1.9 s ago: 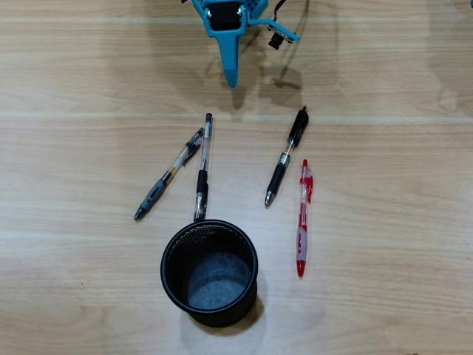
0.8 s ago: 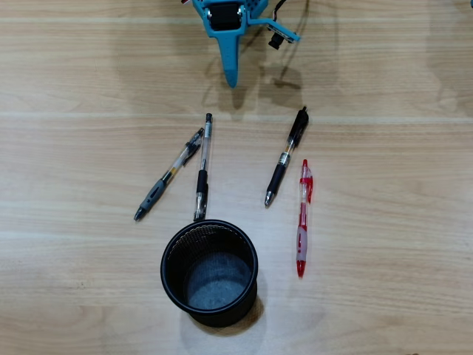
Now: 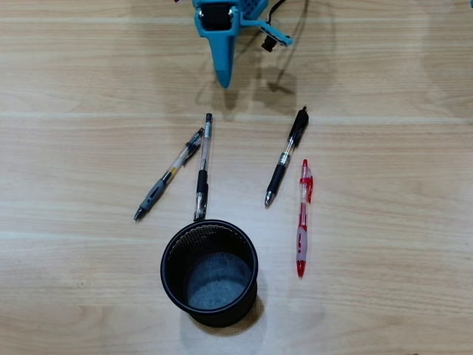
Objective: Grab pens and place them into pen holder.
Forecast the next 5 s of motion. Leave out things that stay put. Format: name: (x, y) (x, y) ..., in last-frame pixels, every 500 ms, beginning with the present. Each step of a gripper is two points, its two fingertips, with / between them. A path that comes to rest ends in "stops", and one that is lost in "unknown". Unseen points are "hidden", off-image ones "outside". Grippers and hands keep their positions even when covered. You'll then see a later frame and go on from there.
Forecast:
gray grip pen: (169, 175) (169, 175) (169, 175) (169, 175) (169, 175) (169, 175) (169, 175) (163, 172) (150, 166) (125, 132) (187, 146)
blue robot gripper: (225, 88)/(227, 86) (217, 64)/(222, 65) (206, 72)/(214, 74) (186, 101)/(201, 103) (166, 130)/(189, 132) (157, 160)/(185, 163) (158, 169)/(182, 174) (155, 173)/(173, 178) (146, 169)/(156, 174) (118, 137)/(133, 140) (177, 156)/(199, 156)

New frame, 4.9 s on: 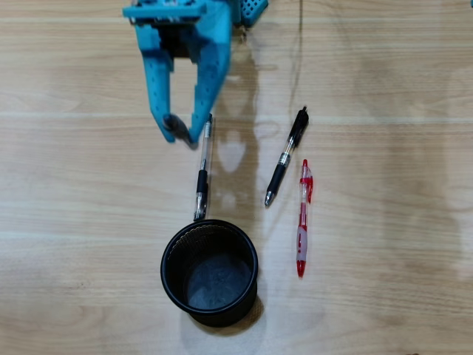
gray grip pen: (181, 132) (212, 205) (215, 261) (200, 294) (189, 286) (191, 287) (191, 288) (194, 291) (194, 291) (193, 291) (190, 290)
clear capped pen with black grip: (204, 167) (204, 167) (204, 167) (204, 167) (204, 167) (204, 167) (204, 167) (205, 167) (207, 167) (206, 165) (204, 148)
blue robot gripper: (171, 141)/(193, 142) (201, 213)/(223, 212) (198, 252)/(224, 250) (180, 250)/(207, 249) (197, 171)/(207, 173) (207, 135)/(219, 134) (198, 150)/(218, 149) (194, 160)/(215, 159) (198, 163)/(214, 162) (200, 164)/(212, 163) (194, 152)/(209, 152)

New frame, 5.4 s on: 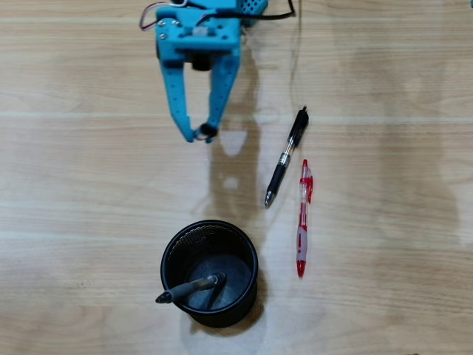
clear capped pen with black grip: (204, 133) (213, 184) (215, 231) (203, 260) (219, 288) (211, 288) stops
blue robot gripper: (190, 141)/(208, 141) (201, 195)/(221, 194) (206, 242)/(226, 241) (184, 260)/(207, 260) (187, 249)/(214, 249) (227, 131)/(237, 132) (289, 109)/(297, 109) (297, 121)/(308, 121) (282, 135)/(301, 137) (274, 145)/(297, 147) (276, 150)/(295, 152)

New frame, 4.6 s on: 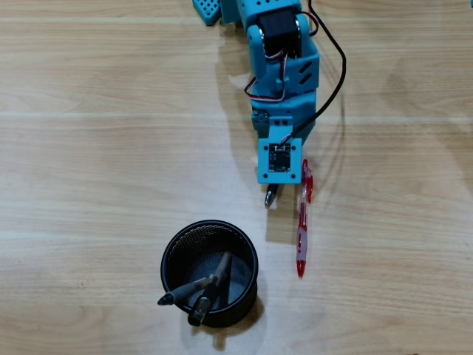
black retractable pen: (286, 156) (286, 156) (285, 155) (271, 152) (276, 163) (222, 164) (203, 209) (196, 260) (207, 285) stops
blue robot gripper: (273, 146)/(296, 149) (277, 151)/(295, 153) (280, 158)/(290, 158) (265, 155)/(276, 155) (268, 172)/(285, 169) (208, 170)/(231, 168) (190, 214)/(212, 213) (185, 257)/(209, 256) (227, 236)/(251, 235) (307, 161)/(316, 160) (321, 120)/(328, 118)

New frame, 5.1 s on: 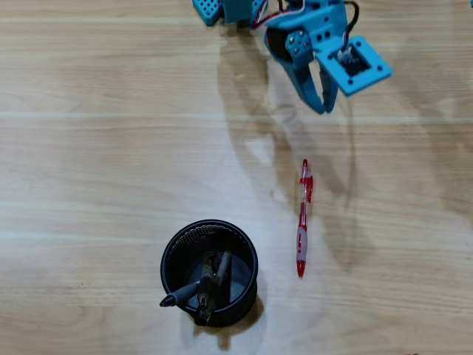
red pen: (304, 217) (304, 217) (304, 217) (304, 217) (304, 217) (304, 217) (314, 217) (308, 202) (301, 151) (285, 125) (217, 132)
blue robot gripper: (321, 113)/(329, 112) (310, 159)/(323, 155) (299, 204)/(318, 198) (292, 227)/(316, 220) (291, 217)/(318, 211) (292, 212)/(321, 205) (306, 215)/(321, 210) (300, 198)/(313, 195) (289, 147)/(305, 144) (271, 124)/(289, 120) (203, 138)/(223, 138)

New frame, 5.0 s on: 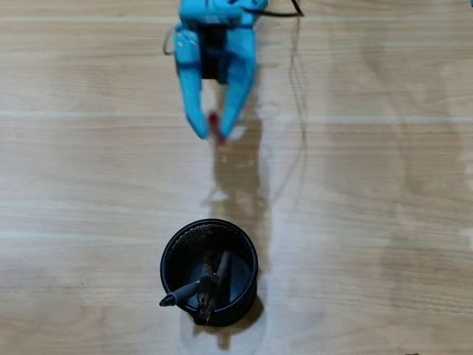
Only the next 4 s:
red pen: (217, 132) (183, 212) (202, 268) (217, 270) (223, 271) stops
blue robot gripper: (203, 138)/(223, 138) (176, 217)/(197, 218) (194, 270)/(213, 270) (198, 263)/(215, 263) (205, 194)/(215, 196) (214, 125)/(220, 128) (223, 94)/(226, 93) (222, 87)/(224, 85) (220, 87)/(223, 84)

